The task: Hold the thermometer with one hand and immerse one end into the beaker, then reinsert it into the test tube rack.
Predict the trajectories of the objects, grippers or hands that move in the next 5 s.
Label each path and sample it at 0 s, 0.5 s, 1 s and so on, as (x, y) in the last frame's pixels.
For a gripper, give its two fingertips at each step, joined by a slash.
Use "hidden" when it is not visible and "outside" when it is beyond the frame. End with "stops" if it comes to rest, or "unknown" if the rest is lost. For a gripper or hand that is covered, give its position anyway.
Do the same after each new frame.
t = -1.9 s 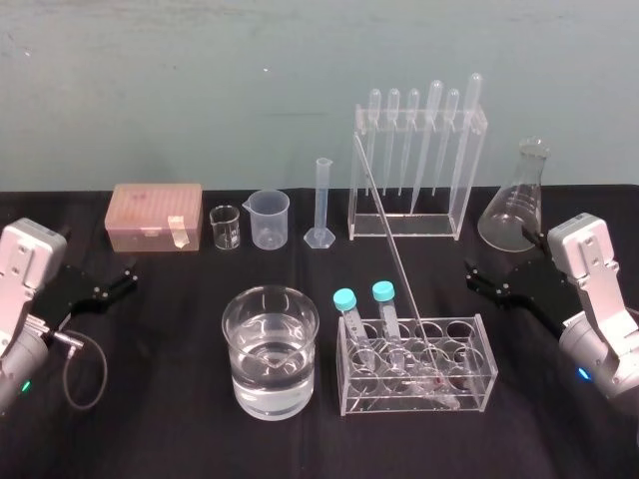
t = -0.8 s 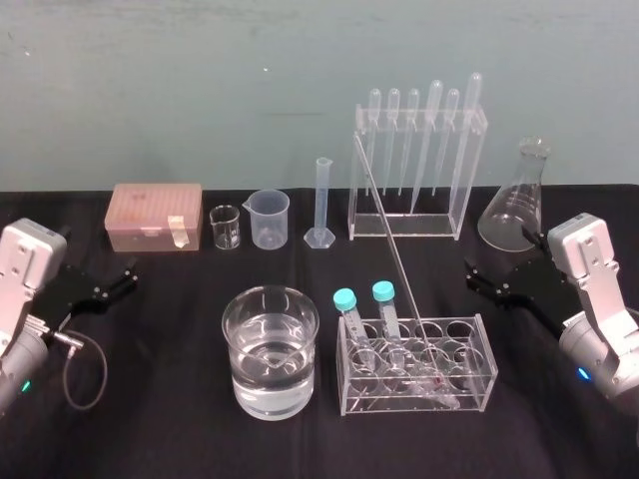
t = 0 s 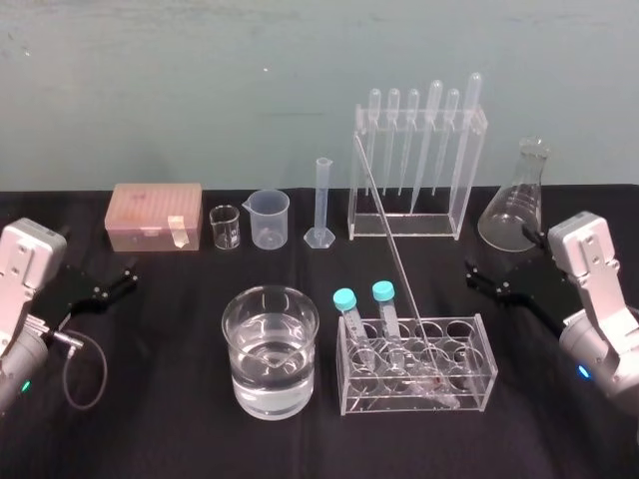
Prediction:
glass thermometer with red tip: (397, 258) (397, 258) (397, 258) (397, 258) (397, 258) (397, 258) (398, 258) (399, 256) (407, 236) (435, 225) (453, 115)
robot's right gripper: (459, 254)/(512, 225) (448, 210)/(498, 198) (392, 199)/(434, 179) (340, 211)/(380, 184) (330, 209)/(369, 180) (333, 206)/(366, 183) (345, 199)/(358, 190) (353, 196)/(356, 194) (367, 165)/(371, 163) (412, 165)/(415, 162) (440, 36)/(444, 34)

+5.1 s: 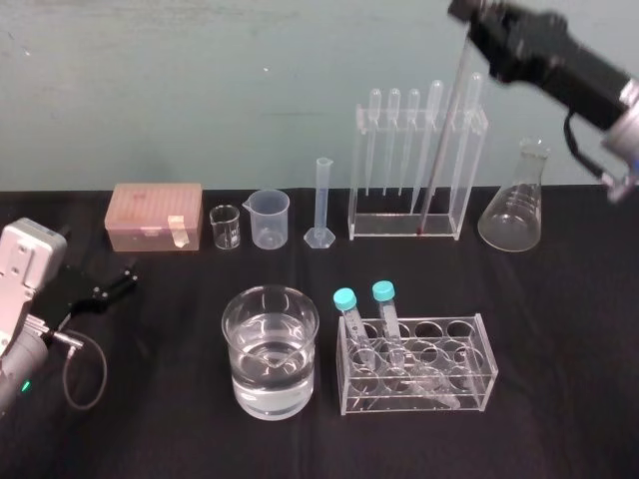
glass thermometer with red tip: (456, 88) (355, 48) (254, 139) (243, 209) (249, 254) (251, 260) stops
robot's right gripper: outside outside (212, 55)/(214, 52) (198, 166)/(199, 162) (206, 200)/(208, 196) (207, 206)/(209, 202) (210, 204)/(212, 201) stops

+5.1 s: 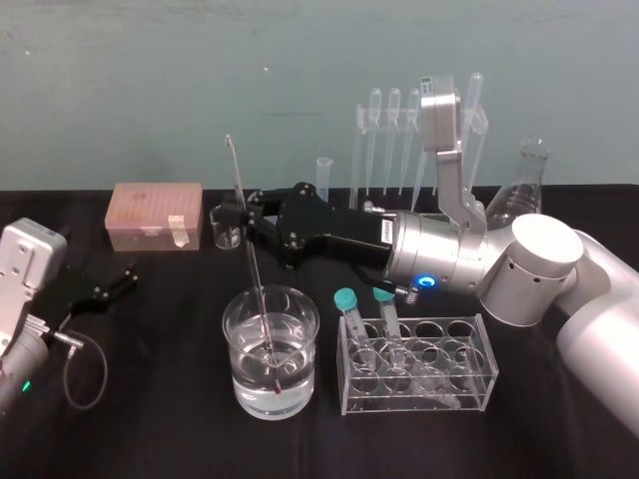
glass thermometer with red tip: (254, 264) (254, 267) (255, 268) (255, 268) (254, 269) (265, 250) (325, 151) (384, 52) (440, 123) (444, 191) (438, 218)
robot's right gripper: (211, 209)/(212, 205) (211, 213)/(213, 209) (211, 215)/(213, 211) (211, 215)/(213, 211) (212, 214)/(213, 210) (210, 215)/(211, 211) (215, 132)/(216, 127) outside (422, 65)/(424, 62) (423, 122)/(425, 120) (415, 148)/(418, 146)

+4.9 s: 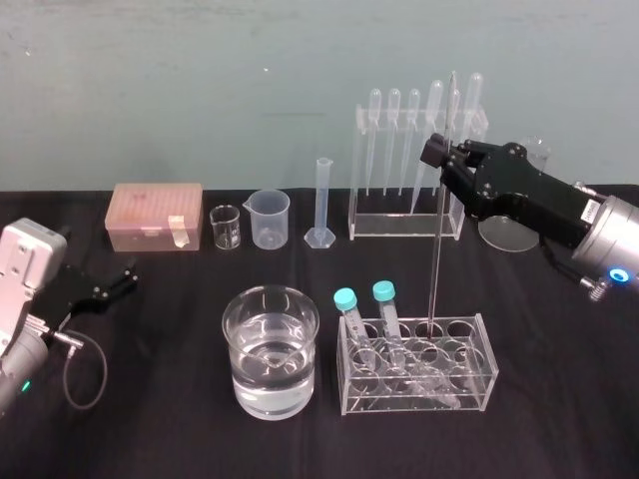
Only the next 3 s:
glass thermometer with red tip: (440, 213) (429, 238) (421, 249) (420, 251) (419, 251) (400, 258) (395, 259)
robot's right gripper: (416, 144)/(419, 141) (402, 174)/(405, 171) (393, 188)/(395, 185) (392, 195)/(394, 192) (390, 196)/(393, 193) (381, 200)/(394, 186) (374, 205)/(403, 174)

